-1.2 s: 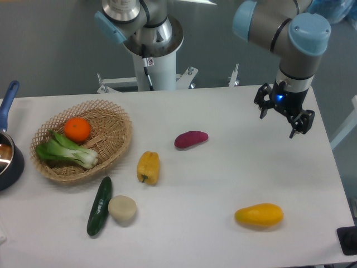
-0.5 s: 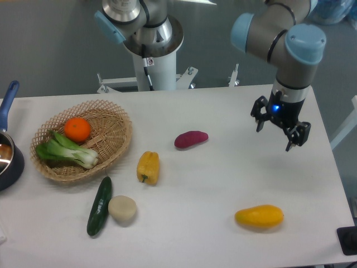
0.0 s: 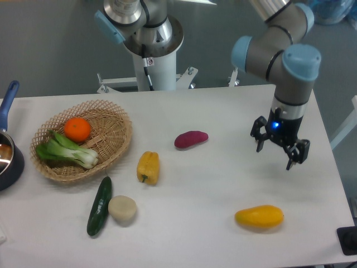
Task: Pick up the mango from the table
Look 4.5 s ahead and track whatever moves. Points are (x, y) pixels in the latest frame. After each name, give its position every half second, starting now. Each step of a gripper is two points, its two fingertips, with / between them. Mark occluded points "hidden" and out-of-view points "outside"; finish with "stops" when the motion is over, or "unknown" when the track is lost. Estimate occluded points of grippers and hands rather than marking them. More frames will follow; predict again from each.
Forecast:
yellow mango: (259, 216) (259, 216) (259, 216) (259, 216) (259, 216) (260, 217) (262, 216) (265, 202) (266, 169) (266, 157)
gripper: (292, 166)/(264, 150) (283, 192)/(256, 173) (287, 221)/(263, 198) (280, 228)/(260, 203) (271, 231)/(252, 206) (271, 229)/(252, 204) (267, 227)/(254, 213) (273, 212)/(258, 201) (278, 171)/(261, 162) (276, 159)/(260, 151)

